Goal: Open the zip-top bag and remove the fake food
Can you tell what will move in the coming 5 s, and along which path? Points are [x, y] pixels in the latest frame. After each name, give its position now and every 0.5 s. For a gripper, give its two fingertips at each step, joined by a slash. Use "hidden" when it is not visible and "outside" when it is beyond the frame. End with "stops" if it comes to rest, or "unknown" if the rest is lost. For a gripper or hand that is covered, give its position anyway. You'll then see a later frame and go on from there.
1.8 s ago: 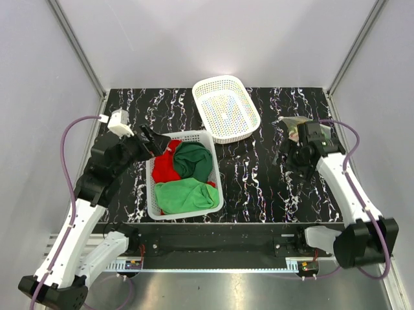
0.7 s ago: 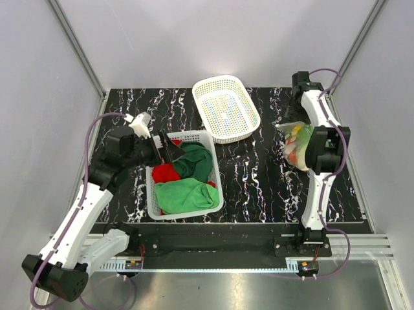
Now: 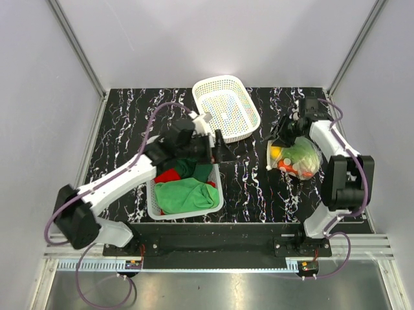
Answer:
robot's left gripper: [221, 160]/[236, 159] [256, 161]/[270, 157] [269, 158]/[274, 156] [264, 158]/[272, 155] [270, 153]/[273, 148] [276, 148]/[276, 148] [268, 157]/[274, 149] [272, 156]/[276, 151] [275, 154]/[275, 154] [274, 157]/[274, 157] [271, 164]/[276, 159]
robot's right gripper: [266, 140]/[272, 145] [275, 150]/[286, 159] [280, 165]/[292, 175] [274, 180]/[285, 191] [270, 173]/[280, 185] [278, 166]/[287, 180] [282, 158]/[286, 175] [280, 164]/[285, 180] [280, 160]/[284, 177] [279, 163]/[280, 173] [280, 168]/[280, 168]

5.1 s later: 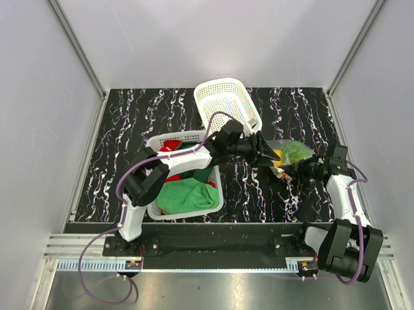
clear zip-top bag: [289, 158] [288, 159] [288, 160] [288, 160] [289, 160] [289, 160] [289, 161] [289, 162] [292, 174] [284, 180] [274, 180]
round yellow toy fruit: [276, 157] [276, 158] [276, 158] [277, 159] [276, 159] [276, 160] [276, 160] [276, 162] [276, 171] [272, 175] [261, 175]
toy carrot: [289, 172] [288, 173] [288, 174] [288, 174] [288, 175] [288, 175] [288, 175] [288, 177] [294, 186] [287, 198] [274, 198]
green toy lettuce: [296, 154] [296, 154] [296, 155] [297, 156] [297, 156] [297, 156] [297, 157] [297, 158] [298, 170] [291, 179] [283, 180]
robot's left gripper: [274, 164]/[279, 159] [277, 174]/[281, 169] [279, 176]/[282, 172] [279, 174]/[282, 170] [274, 176]/[279, 169] [278, 173]/[282, 168] [279, 174]/[283, 169] [280, 173]/[280, 173] [271, 173]/[271, 173] [255, 147]/[255, 147] [253, 142]/[253, 142]
robot's right gripper: [280, 168]/[280, 168] [280, 167]/[280, 167] [281, 167]/[281, 167] [281, 168]/[281, 168] [281, 169]/[281, 169] [281, 171]/[281, 171] [281, 171]/[281, 171] [281, 172]/[281, 172] [284, 179]/[284, 179] [280, 192]/[280, 192] [285, 178]/[290, 186]

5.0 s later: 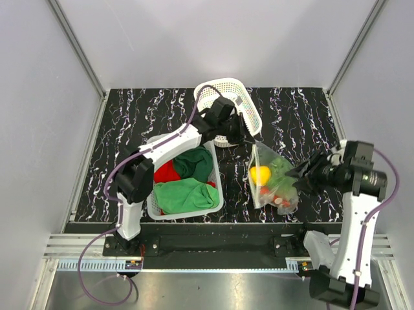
clear zip-top bag: [273, 180] [273, 181] [275, 185] [271, 184] [261, 181] [259, 183] [255, 182] [246, 180] [246, 182] stops
round yellow toy fruit: [260, 175] [262, 180] [265, 183] [261, 183] [252, 181] [249, 184] [246, 182] [240, 176] [242, 177] [245, 175] [245, 173]
toy carrot: [273, 197] [268, 192] [269, 194] [266, 194] [259, 194] [256, 196] [250, 195] [236, 191] stops
green toy lettuce: [282, 180] [281, 180] [282, 181] [277, 179] [267, 176] [265, 178] [261, 179] [250, 179] [249, 182] stops
robot's left gripper: [254, 142]/[254, 142] [260, 142]/[260, 142] [263, 144]/[263, 144] [265, 146]/[265, 146] [240, 147]/[257, 148] [226, 169]/[241, 172] [234, 178]/[234, 178] [235, 167]/[235, 167] [237, 169]/[237, 169] stops
robot's right gripper: [286, 174]/[293, 183] [274, 163]/[290, 175] [257, 176]/[279, 182] [273, 176]/[275, 177] [266, 171]/[266, 171] [264, 172]/[264, 172] [264, 172]/[264, 172] [259, 162]/[271, 164] [242, 174]/[257, 179] [235, 177]/[251, 183] [238, 175]/[249, 178]

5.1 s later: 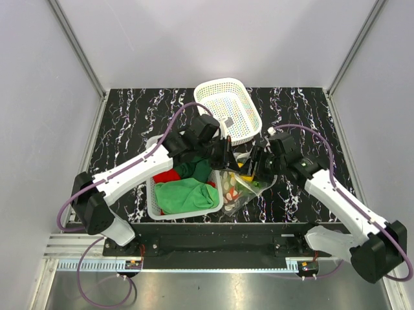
round yellow toy fruit: [245, 173] [253, 144] [248, 124] [243, 128] [234, 123] [241, 128] [244, 129] [238, 126] [237, 126] [242, 127] [238, 128]
toy carrot: [237, 190] [237, 188] [237, 188] [237, 187] [237, 187] [237, 187] [239, 185] [247, 164] [250, 135] [246, 112] [226, 107]
robot's left gripper: [240, 170]/[240, 170] [231, 169]/[231, 169] [230, 169]/[230, 169] [231, 167]/[231, 167] [231, 167]/[231, 167] [231, 168]/[231, 168] [231, 168]/[231, 168] [231, 168]/[231, 168] [232, 172]/[232, 172] stops
robot's right gripper: [239, 174]/[250, 178] [249, 150]/[262, 153] [244, 118]/[257, 121] [237, 119]/[255, 122] [245, 133]/[263, 137] [238, 175]/[252, 177] [241, 175]/[241, 175] [249, 148]/[249, 148] [257, 108]/[257, 108] [249, 95]/[249, 95] [224, 81]/[233, 84]

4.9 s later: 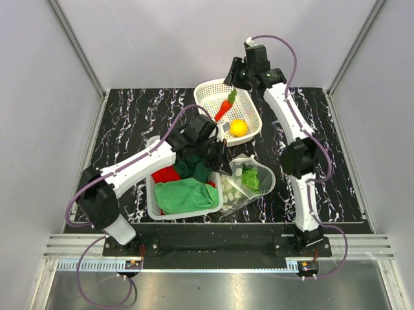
clear zip-top bag: [245, 183] [245, 183] [245, 183] [245, 184] [244, 184] [246, 180] [249, 179] [255, 178] [255, 178] [256, 176] [252, 177]
green toy lettuce: [246, 182] [246, 182] [246, 182] [245, 183] [244, 183] [243, 180] [247, 176] [254, 171] [252, 167] stops
robot's left gripper: [232, 174]/[232, 174] [232, 174]/[232, 174] [233, 174]/[233, 174] [233, 174]/[233, 174] [234, 174]/[234, 174] [238, 169]/[238, 169] [241, 170]/[241, 170] [236, 174]/[236, 174] [241, 171]/[241, 171] [237, 172]/[237, 172] [239, 164]/[239, 164]
robot's right gripper: [226, 83]/[234, 85] [226, 98]/[242, 104] [246, 156]/[252, 158] [248, 180]/[258, 183] [245, 178]/[255, 181] [242, 171]/[242, 171] [243, 161]/[243, 161] [251, 167]/[251, 167] [236, 157]/[236, 157] stops

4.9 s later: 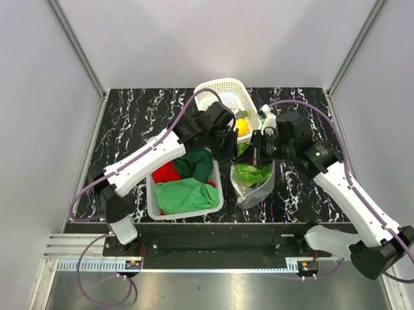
clear zip-top bag: [252, 177] [249, 179] [253, 190] [256, 188] [250, 182] [245, 180] [242, 179] [241, 180] [240, 177] [239, 168] [241, 171]
green toy lettuce: [252, 167] [249, 168] [252, 168] [257, 153] [255, 139] [246, 106] [235, 90] [226, 91] [226, 100] stops
robot's left gripper: [239, 164]/[239, 164] [236, 164]/[236, 164] [231, 175]/[231, 175] [239, 174]/[239, 174] [229, 171]/[229, 171] [225, 174]/[225, 174] [223, 176]/[223, 176] [222, 176]/[222, 176] [225, 171]/[225, 171] [234, 163]/[234, 163] [243, 164]/[243, 164]
robot's right gripper: [237, 161]/[237, 161] [236, 160]/[236, 160] [244, 165]/[244, 165] [252, 134]/[252, 134] [262, 119]/[262, 119] [251, 87]/[251, 87] [236, 72]/[236, 72] [224, 80]/[225, 82] [228, 88]/[237, 96] [254, 112]/[267, 118] [245, 156]/[250, 159]

